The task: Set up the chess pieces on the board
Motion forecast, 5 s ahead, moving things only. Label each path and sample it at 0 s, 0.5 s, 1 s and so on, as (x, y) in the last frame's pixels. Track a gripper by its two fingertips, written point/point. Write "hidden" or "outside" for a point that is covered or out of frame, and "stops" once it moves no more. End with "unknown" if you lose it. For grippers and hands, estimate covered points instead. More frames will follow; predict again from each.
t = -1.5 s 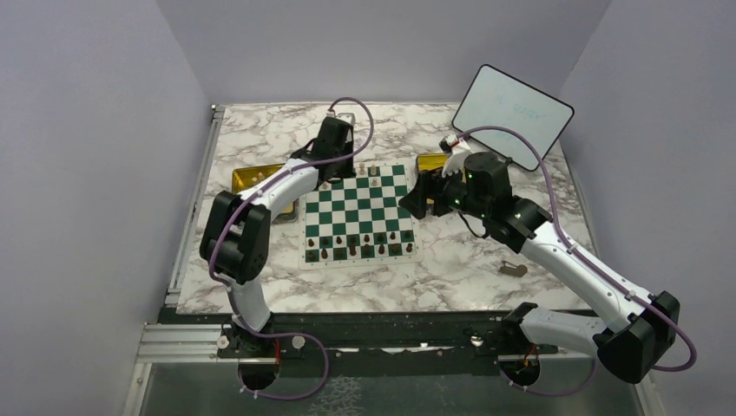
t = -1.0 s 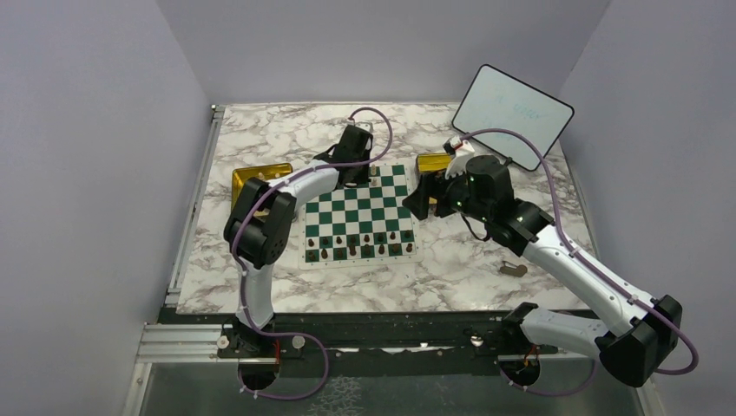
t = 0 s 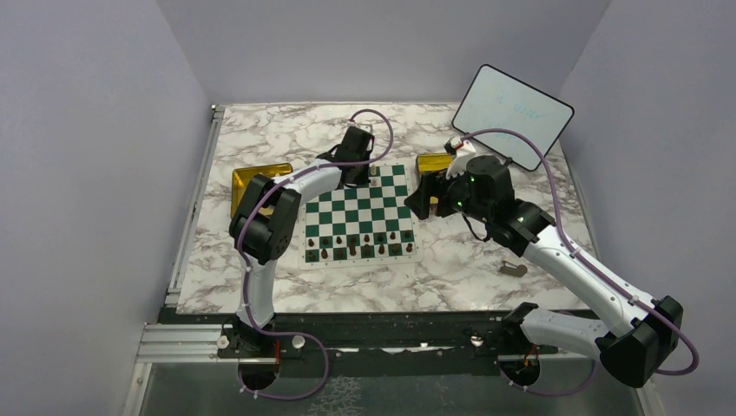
robot's left gripper: (361, 178)/(363, 178) (360, 179)/(364, 180) (360, 176)/(366, 176) (348, 158)/(358, 158) (273, 158)/(283, 156) (248, 168)/(254, 165) (248, 178)/(253, 176) (252, 182)/(256, 180) (253, 181)/(256, 179) (250, 176)/(252, 175) (255, 163)/(257, 162)

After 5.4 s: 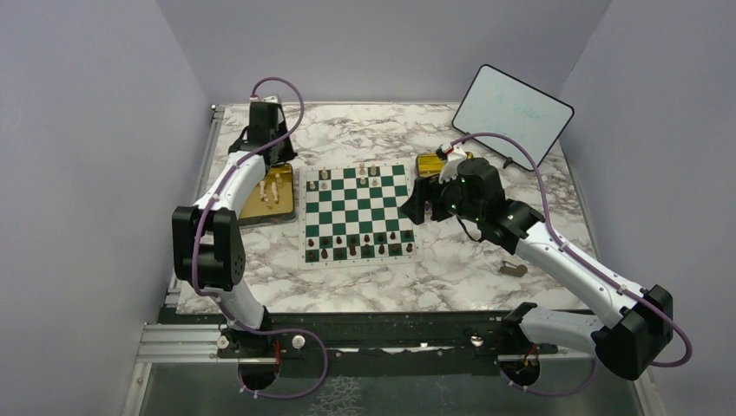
robot's left gripper: (287, 153)/(289, 152) (311, 160)/(313, 159) (311, 169)/(313, 168) (311, 172)/(313, 171) (309, 173)/(314, 172) (308, 169)/(315, 168) (302, 153)/(310, 152) (268, 164)/(276, 162) (267, 171)/(275, 169) (271, 172)/(278, 170) (274, 174)/(279, 173)

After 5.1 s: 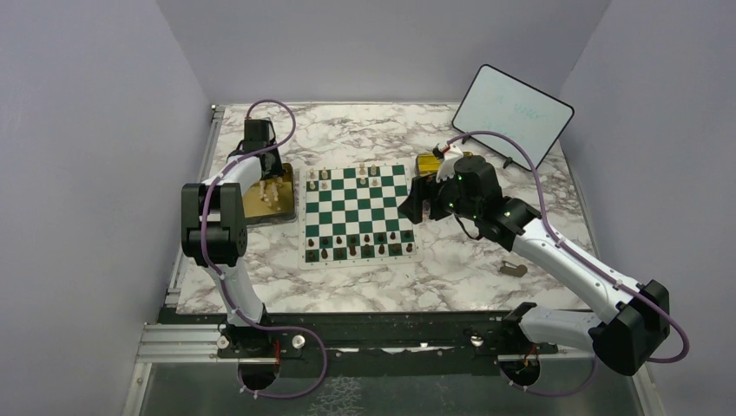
white rook: (277, 177) (277, 177) (275, 171) hidden hidden hidden (363, 200) stops
robot's left gripper: (274, 174)/(279, 173) (276, 176)/(279, 175) (272, 162)/(274, 161) (297, 158)/(300, 157) (344, 145)/(346, 145) (371, 161)/(374, 161) (360, 201)/(363, 201) (357, 198)/(370, 199) (315, 167)/(331, 165) (283, 194)/(299, 191) (279, 194)/(296, 190)
robot's right gripper: (400, 208)/(425, 199) (400, 207)/(425, 198) (401, 208)/(427, 199) (405, 210)/(434, 202) (415, 208)/(445, 200) (417, 211)/(447, 203) (414, 213)/(445, 206) (414, 211)/(443, 205) (391, 206)/(406, 203) (366, 198)/(380, 195) (356, 197)/(367, 194)

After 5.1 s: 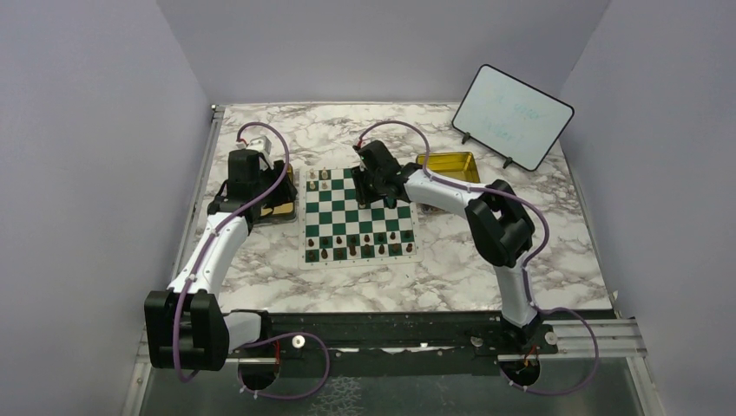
white rook: (363, 203) hidden hidden hidden hidden hidden hidden hidden hidden hidden (398, 170)
robot's right gripper: (358, 199)/(367, 195) (360, 201)/(365, 200) (362, 193)/(366, 191) (386, 173)/(390, 172) (396, 162)/(400, 161) (395, 164)/(399, 163) (396, 166)/(400, 165) (398, 168)/(401, 167) (398, 167)/(402, 166) (396, 167)/(403, 165) (392, 166)/(407, 161)

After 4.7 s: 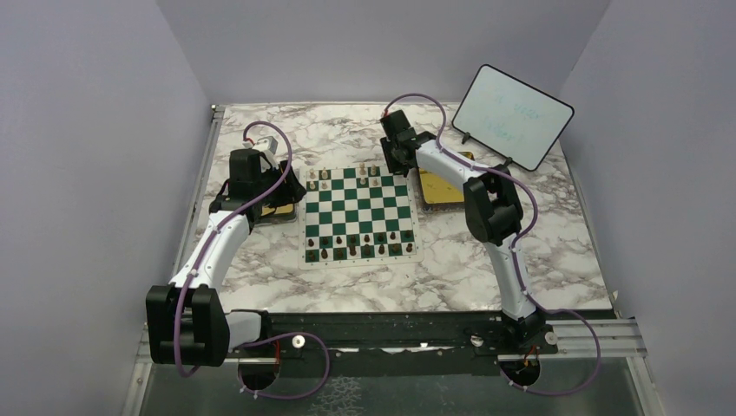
robot's left gripper: (289, 193)/(305, 190) (279, 189)/(296, 185) (254, 178)/(272, 173) (247, 171)/(264, 168) (254, 170)/(263, 168) stops
robot's right gripper: (394, 168)/(405, 165) (390, 160)/(410, 155) (389, 173)/(418, 169) (399, 172)/(429, 172) (399, 174)/(429, 175) (397, 176)/(427, 176) (397, 177)/(427, 176) (398, 181)/(428, 180) stops

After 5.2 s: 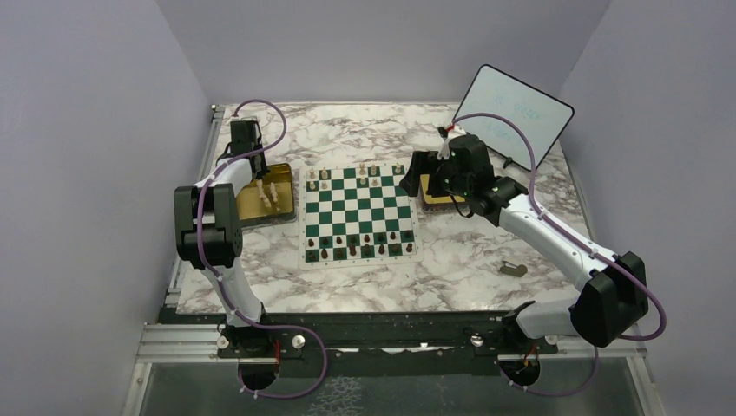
white bishop: (260, 182) (259, 179) (258, 177) (257, 174) (259, 168) (278, 165) (316, 163) (339, 162) hidden hidden hidden
robot's left gripper: (255, 171)/(256, 171) (253, 170)/(255, 170) (251, 165)/(252, 165) (251, 164)/(252, 163) (253, 160)/(254, 160) (274, 152)/(275, 152) (329, 141)/(330, 141) (336, 154)/(337, 154) (336, 157)/(337, 157) (336, 159)/(337, 159) (336, 164)/(337, 164)

